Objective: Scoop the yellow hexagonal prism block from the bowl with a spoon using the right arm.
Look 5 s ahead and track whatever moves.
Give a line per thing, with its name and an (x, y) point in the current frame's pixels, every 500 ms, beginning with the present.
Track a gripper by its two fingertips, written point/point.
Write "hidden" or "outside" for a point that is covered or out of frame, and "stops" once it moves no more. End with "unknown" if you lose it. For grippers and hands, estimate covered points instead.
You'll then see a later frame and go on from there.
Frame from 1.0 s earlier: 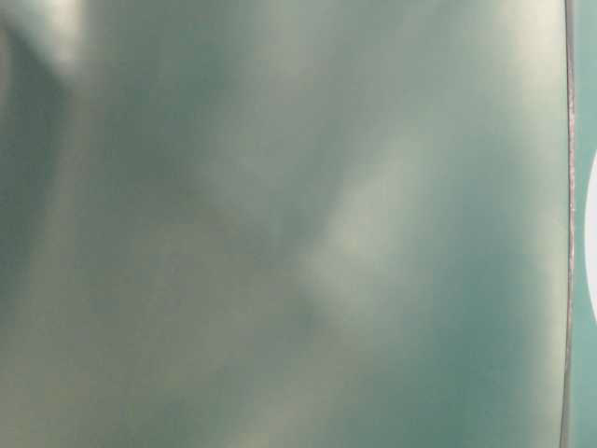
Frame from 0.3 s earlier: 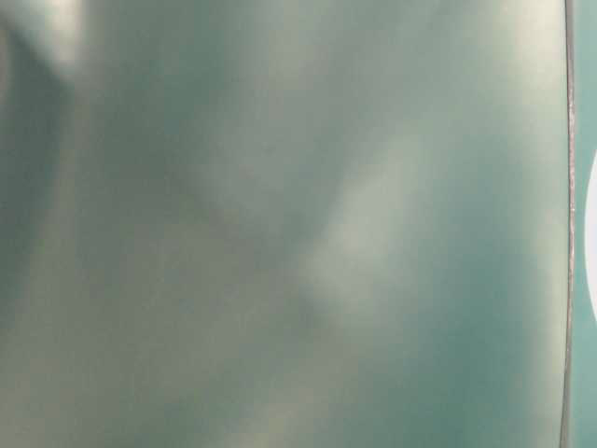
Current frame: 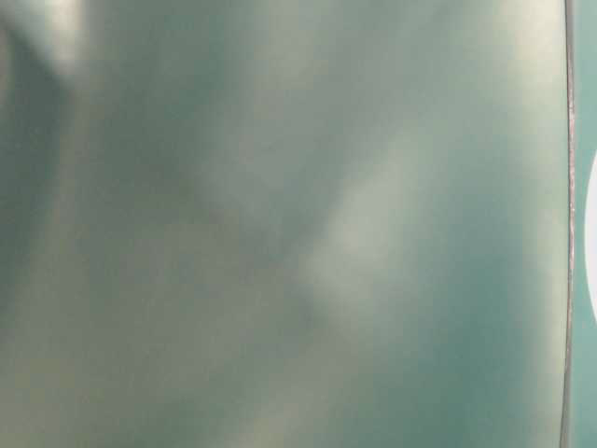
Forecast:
red spoon: hidden hidden hidden hidden hidden hidden hidden hidden hidden (550, 82) (556, 101)
robot's right gripper: outside outside outside outside outside outside outside outside outside (492, 35)/(491, 49) (542, 88)/(537, 98)

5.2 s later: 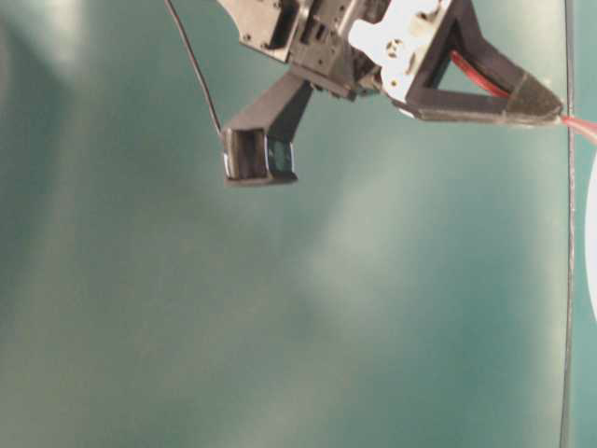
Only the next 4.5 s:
red spoon: (560, 114) (550, 94) (549, 127) (547, 162) (546, 196) (553, 224) (501, 258) (428, 233) (353, 190) (306, 163)
yellow hexagonal prism block: hidden hidden hidden hidden hidden hidden (495, 337) (433, 298) (353, 248) (303, 217)
robot's right gripper: (549, 106)/(542, 115) outside/(593, 115) outside/(595, 165) outside/(584, 206) (577, 227)/(563, 225) (547, 236)/(535, 231) (495, 228)/(485, 224) (348, 170)/(348, 174) (286, 110)/(292, 121) (297, 106)/(302, 118)

